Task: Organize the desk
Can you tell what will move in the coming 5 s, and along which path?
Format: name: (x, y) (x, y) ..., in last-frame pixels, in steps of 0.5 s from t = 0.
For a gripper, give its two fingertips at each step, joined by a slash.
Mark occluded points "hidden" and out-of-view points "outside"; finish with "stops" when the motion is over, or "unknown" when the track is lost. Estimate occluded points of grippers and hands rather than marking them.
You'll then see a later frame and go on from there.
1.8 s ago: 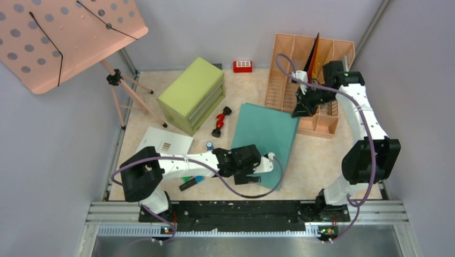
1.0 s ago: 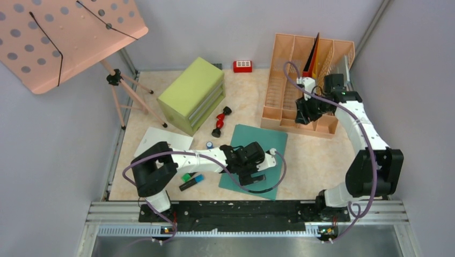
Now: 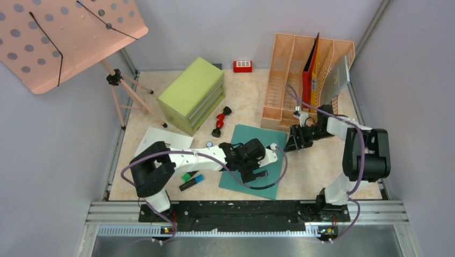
teal folder: (255, 160) (255, 160) (255, 160) (255, 161) (255, 162) (258, 164) (264, 167) (266, 168) (267, 168) (267, 167) (262, 169)
robot's left gripper: (245, 157)/(251, 176) (228, 140)/(241, 153) (225, 149)/(240, 156) (228, 153)/(243, 159) (230, 155)/(244, 161) (230, 160)/(245, 165) (234, 164)/(248, 167) stops
robot's right gripper: (284, 151)/(291, 149) (277, 148)/(286, 147) (277, 147)/(286, 147) (275, 145)/(284, 146) (275, 143)/(282, 146) (275, 144)/(281, 145) (274, 149)/(277, 150) (282, 142)/(290, 141) (286, 144)/(298, 143) (280, 143)/(291, 143) (277, 143)/(284, 142)

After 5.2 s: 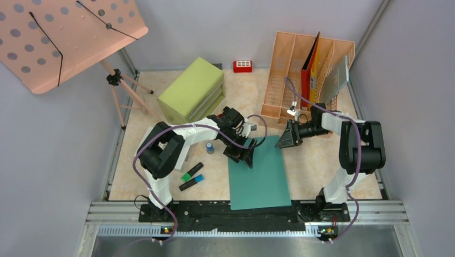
robot's left gripper: (239, 162)/(252, 167) (240, 159)/(253, 165) (239, 140)/(251, 150) (253, 133)/(264, 139) (260, 137)/(270, 143) (261, 135)/(270, 142) (254, 131)/(264, 138) (253, 131)/(263, 138) (253, 132)/(262, 139) (252, 134)/(258, 138) (254, 132)/(255, 133)
robot's right gripper: (275, 146)/(279, 147) (278, 146)/(285, 144) (286, 150)/(293, 143) (294, 162)/(297, 146) (286, 180)/(283, 162) (284, 198)/(276, 179) (281, 206)/(271, 188) (279, 206)/(268, 190) (282, 192)/(276, 176) (291, 188)/(287, 174) (299, 185)/(297, 173)

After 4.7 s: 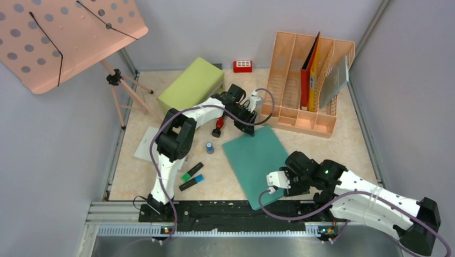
teal folder: (261, 167) (263, 166) (264, 170) (263, 171) (263, 171) (261, 166) (262, 160) (263, 155) (257, 153) (252, 156) (254, 157)
robot's left gripper: (252, 133)/(255, 136) (255, 131)/(257, 132) (251, 139)/(254, 141) (249, 143)/(252, 144) (248, 148)/(250, 148) (251, 145)/(251, 145) (255, 140)/(255, 140) (255, 135)/(255, 135) (248, 130)/(248, 130) (240, 140)/(240, 140) (241, 141)/(241, 141)
robot's right gripper: (295, 187)/(293, 174) (299, 185)/(298, 174) (301, 187)/(300, 176) (303, 187)/(302, 176) (300, 183)/(299, 172) (294, 188)/(293, 167) (293, 188)/(289, 166) (290, 177)/(291, 155) (278, 133)/(292, 114) (269, 136)/(279, 120) (263, 144)/(268, 129)

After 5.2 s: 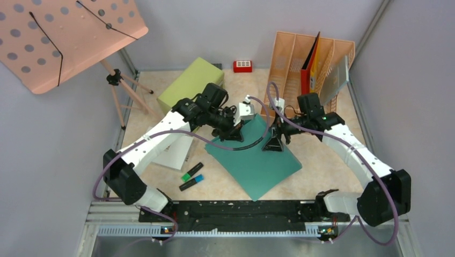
teal folder: (255, 157) (256, 155) (274, 127) (309, 64) (348, 26) (360, 27) (352, 41) (337, 56) (327, 63) (326, 65) (323, 70)
robot's left gripper: (243, 140)/(243, 140) (245, 136)/(245, 136) (234, 109)/(239, 123) (212, 79)/(222, 94) (217, 99)/(227, 109) (219, 98)/(228, 109) (220, 98)/(229, 108) (221, 100)/(230, 109) stops
robot's right gripper: (262, 148)/(265, 136) (263, 145)/(263, 144) (273, 128)/(274, 127) (308, 69)/(309, 68) (360, 15)/(363, 15) (374, 16)/(377, 16) (352, 33)/(354, 33) (336, 59)/(338, 59) (327, 64)/(330, 64) (324, 67)/(326, 67) (320, 79)/(322, 79)

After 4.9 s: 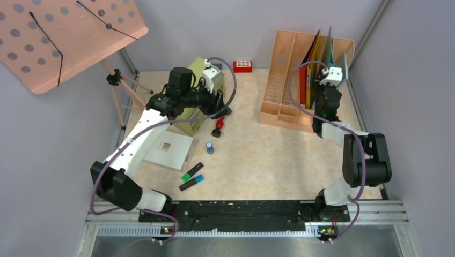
robot's left gripper: (221, 103)/(230, 111) (220, 103)/(229, 112) (220, 103)/(229, 112) (220, 103)/(229, 113) (211, 97)/(223, 107) (184, 90)/(204, 100) (172, 96)/(194, 107) (163, 108)/(184, 119) (166, 111)/(187, 122) stops
robot's right gripper: (320, 78)/(322, 79) (317, 79)/(319, 79) (313, 87)/(329, 88) (314, 78)/(333, 79) (318, 50)/(338, 48) (291, 66)/(310, 58) (264, 92)/(278, 78) (256, 110)/(268, 100) (247, 108)/(256, 99) (248, 113)/(256, 105) (255, 117)/(262, 109)

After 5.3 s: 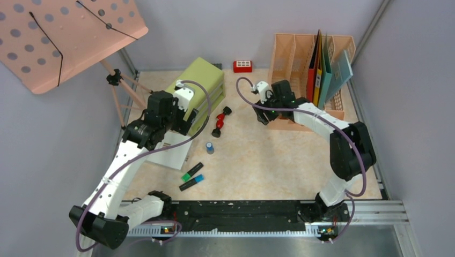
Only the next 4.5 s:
robot's left gripper: (168, 110)/(188, 122) (163, 106)/(184, 117) (134, 124)/(158, 129) (132, 148)/(153, 148) (130, 150)/(149, 148) (131, 146)/(150, 145) (138, 146)/(155, 146) (143, 146)/(157, 147) (141, 144)/(152, 144) (140, 140)/(151, 141)
robot's right gripper: (260, 119)/(267, 112) (257, 116)/(267, 107) (229, 119)/(236, 105) (202, 148)/(206, 136) (187, 154)/(193, 144) (187, 160)/(194, 151) (184, 162)/(190, 153) (185, 166)/(192, 158) stops

